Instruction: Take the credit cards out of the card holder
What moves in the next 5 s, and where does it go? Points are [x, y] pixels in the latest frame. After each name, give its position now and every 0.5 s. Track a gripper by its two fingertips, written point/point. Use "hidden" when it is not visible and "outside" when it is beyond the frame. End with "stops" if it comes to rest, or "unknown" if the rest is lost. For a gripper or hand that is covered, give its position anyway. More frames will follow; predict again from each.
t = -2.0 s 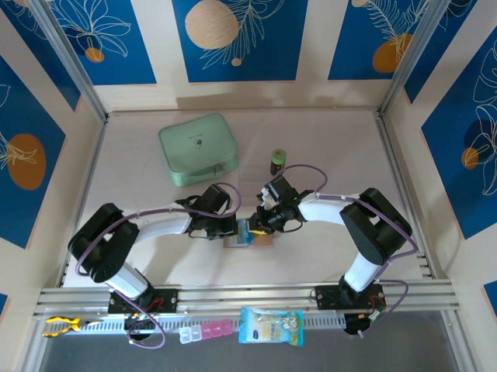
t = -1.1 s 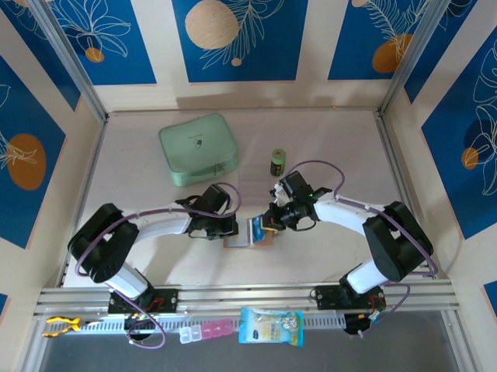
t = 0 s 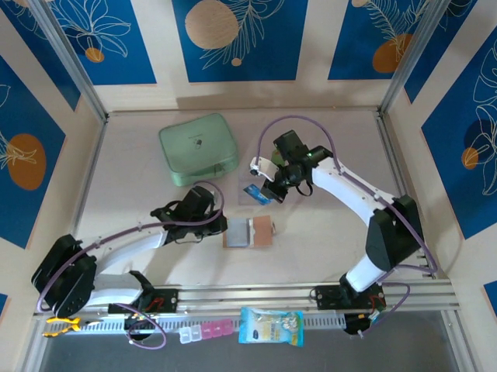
blue credit card: [257, 195] [256, 181] [256, 186] [257, 194] stops
robot's left gripper: [226, 221]/[226, 221] [221, 220]/[221, 220] [217, 219]/[217, 219] [214, 220]/[214, 220] [213, 220]/[213, 220] [217, 223]/[217, 223] [224, 223]/[224, 223] [229, 227]/[229, 227] [227, 229]/[227, 229] stops
robot's right gripper: [271, 185]/[271, 185] [269, 174]/[269, 173] [268, 179]/[268, 179] [268, 186]/[268, 186] [266, 194]/[267, 189] [260, 182]/[262, 176] [252, 193]/[254, 191] [251, 208]/[254, 208] [245, 211]/[252, 212] [241, 214]/[249, 216] [241, 220]/[248, 221]

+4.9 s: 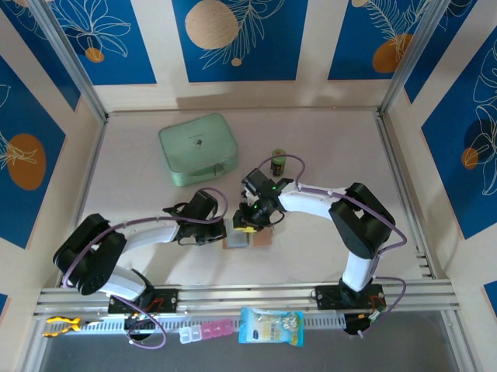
robot's left gripper: [226, 231]/[226, 231] [226, 231]/[226, 231] [226, 231]/[226, 231] [225, 232]/[225, 232] [226, 225]/[228, 224] [234, 226]/[239, 224] [239, 226]/[242, 224] [245, 219]/[247, 218] [254, 218]/[256, 217] [259, 216]/[264, 214] [251, 218]/[255, 217]
robot's right gripper: [241, 219]/[249, 220] [243, 222]/[250, 223] [245, 222]/[253, 222] [248, 222]/[255, 223] [251, 223]/[256, 224] [251, 223]/[256, 224] [251, 221]/[256, 222] [258, 212]/[263, 213] [268, 208]/[273, 209] [272, 206]/[277, 207] [267, 208]/[272, 210]

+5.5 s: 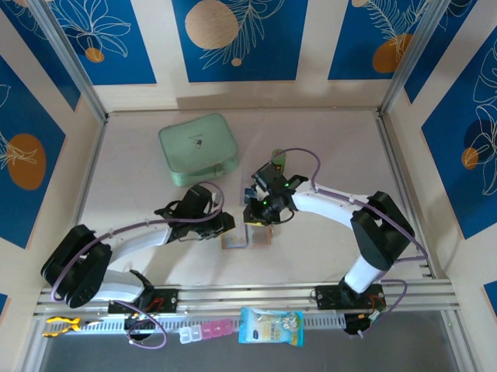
robot's right gripper: [253, 212]/[258, 213] [248, 215]/[253, 216] [246, 220]/[251, 221] [246, 222]/[251, 223] [247, 222]/[252, 222] [251, 222]/[256, 222] [251, 220]/[256, 221] [254, 222]/[259, 222] [252, 222]/[257, 222] stops

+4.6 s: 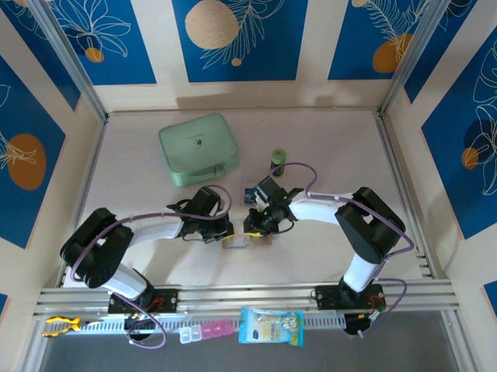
pale pink credit card: [241, 233] [245, 232] [249, 232] [252, 231] [254, 230] [252, 230] [253, 229] [256, 221] [259, 213] [261, 203] [258, 178]
robot's right gripper: [251, 223]/[255, 224] [253, 223]/[254, 224] [258, 220]/[259, 220] [265, 219]/[265, 219] [266, 218]/[267, 218] [262, 218]/[263, 218] [262, 219]/[263, 219] [263, 218]/[263, 218] [269, 204]/[269, 204] [274, 193]/[274, 193] [274, 168]/[274, 168]

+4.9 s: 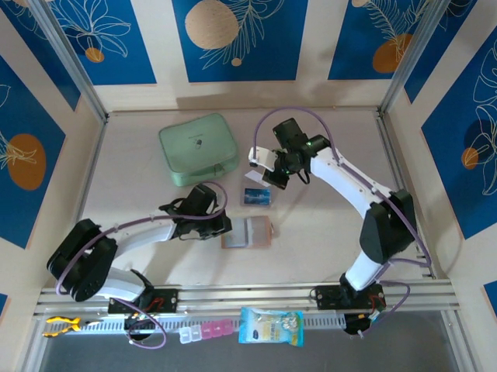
robot's left gripper: [231, 225]/[232, 224] [222, 225]/[222, 225] [216, 225]/[216, 224] [213, 225]/[213, 225] [212, 226]/[212, 225] [212, 226]/[213, 225] [214, 226]/[214, 225] [214, 226]/[214, 225] [216, 227]/[217, 227] [220, 228]/[221, 228] [221, 228]/[221, 228]
robot's right gripper: [274, 170]/[274, 170] [271, 169]/[271, 169] [272, 175]/[272, 175] [269, 181]/[269, 181] [268, 182]/[268, 180] [272, 170]/[273, 166] [267, 170]/[267, 170] [264, 173]/[265, 170] [267, 170]/[269, 167] [286, 185]/[289, 184] [283, 181]/[286, 180]

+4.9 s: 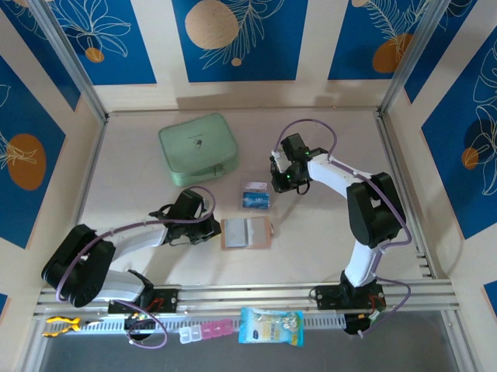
robot's left gripper: [221, 228]/[221, 228] [221, 227]/[222, 227] [224, 230]/[224, 229] [224, 232]/[225, 232] [224, 232]/[224, 232] [224, 232]/[224, 232] [223, 233]/[224, 233] [223, 233]/[223, 233] [223, 233]/[223, 233] [227, 227]/[230, 226] [233, 228]/[238, 226]
robot's right gripper: [285, 182]/[288, 181] [277, 177]/[280, 176] [274, 173]/[277, 173] [256, 195]/[260, 196] [237, 214]/[245, 216] [235, 219]/[243, 221] [238, 221]/[246, 223] [243, 222]/[251, 224] [247, 223]/[254, 224] [250, 224]/[256, 225] [251, 224]/[256, 226]

